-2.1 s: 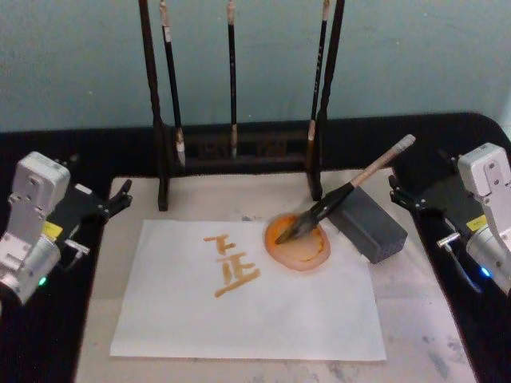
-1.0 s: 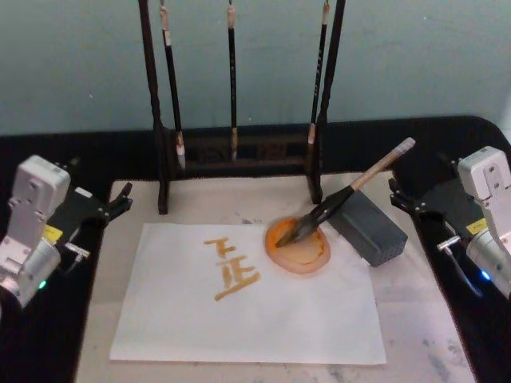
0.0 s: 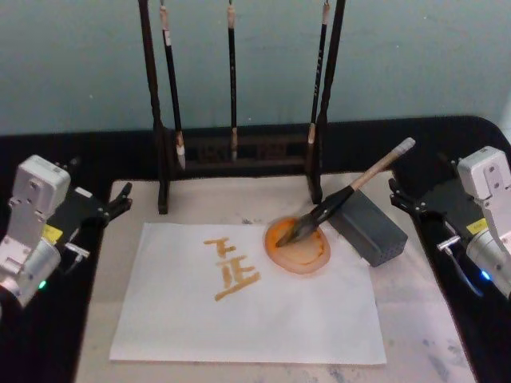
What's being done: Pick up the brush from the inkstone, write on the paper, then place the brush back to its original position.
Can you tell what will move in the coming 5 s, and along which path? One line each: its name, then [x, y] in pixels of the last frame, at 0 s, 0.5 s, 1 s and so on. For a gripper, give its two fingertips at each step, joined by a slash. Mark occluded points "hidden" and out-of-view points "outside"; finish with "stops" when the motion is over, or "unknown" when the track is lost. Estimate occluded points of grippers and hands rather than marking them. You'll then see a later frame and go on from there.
robot's right gripper: [399, 195]/[445, 171] [399, 195]/[445, 171] [399, 195]/[445, 171] [397, 193]/[443, 173] [385, 189]/[426, 183] [385, 173]/[417, 184] [377, 162]/[403, 180] [368, 159]/[393, 179] [362, 163]/[386, 183] stops

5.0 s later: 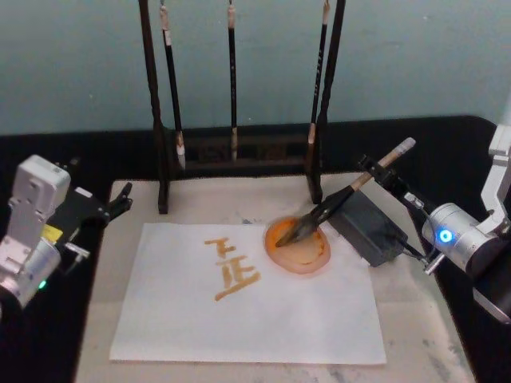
large calligraphy brush with wooden handle: [340, 197] [340, 197] [340, 195] [340, 195] [344, 175] [328, 158] [306, 142] [279, 142] [251, 158] [228, 168] [218, 176]
robot's right gripper: [360, 165]/[383, 184] [365, 169]/[378, 180] [370, 173]/[375, 177] [370, 174]/[375, 178] [371, 156]/[375, 160] [358, 129]/[363, 131] [327, 114]/[333, 113] [290, 119]/[297, 115] [254, 136]/[260, 130] [231, 148]/[236, 141] [220, 155]/[226, 148]

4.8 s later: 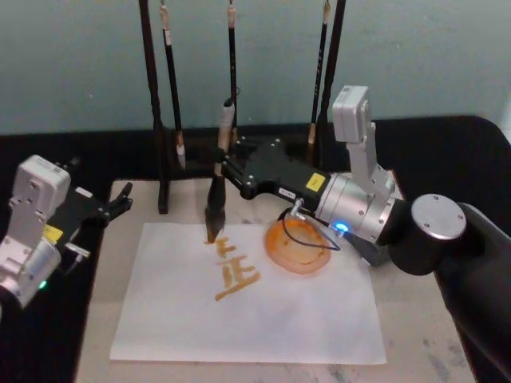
large calligraphy brush with wooden handle: [219, 173] [217, 180] [216, 184] [214, 188] [213, 192] [216, 182] [240, 151] [295, 131] [341, 142] [354, 164] [357, 183]
robot's right gripper: [221, 153]/[227, 146] [218, 159]/[224, 153] [217, 165]/[223, 158] [215, 169]/[221, 161] [213, 176]/[218, 168] [214, 172]/[220, 165] [242, 132]/[249, 126] [318, 102]/[323, 101] [371, 118]/[375, 121] [387, 145]/[390, 149] [388, 162]/[391, 167]

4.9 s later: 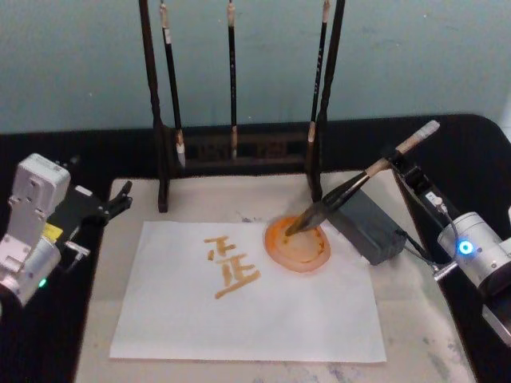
large calligraphy brush with wooden handle: [358, 181] [354, 188] [351, 192] [348, 195] stops
robot's right gripper: [389, 161]/[391, 165] [384, 168]/[386, 172] [382, 172]/[385, 177] [378, 174]/[381, 179] [378, 175]/[381, 180] [375, 171]/[382, 182] [371, 165]/[385, 187] [372, 166]/[388, 189] [386, 178]/[405, 200] [369, 184]/[407, 187] [351, 183]/[398, 171]

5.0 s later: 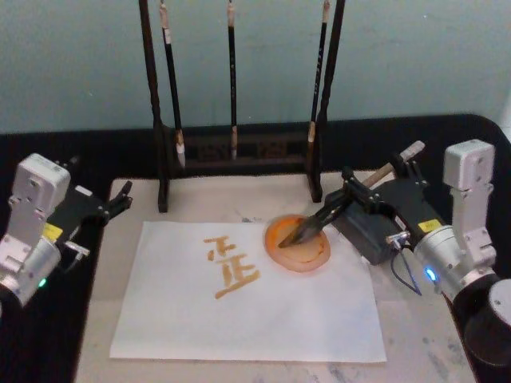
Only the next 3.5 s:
robot's right gripper: [351, 183]/[398, 171] [346, 192]/[393, 172] stops

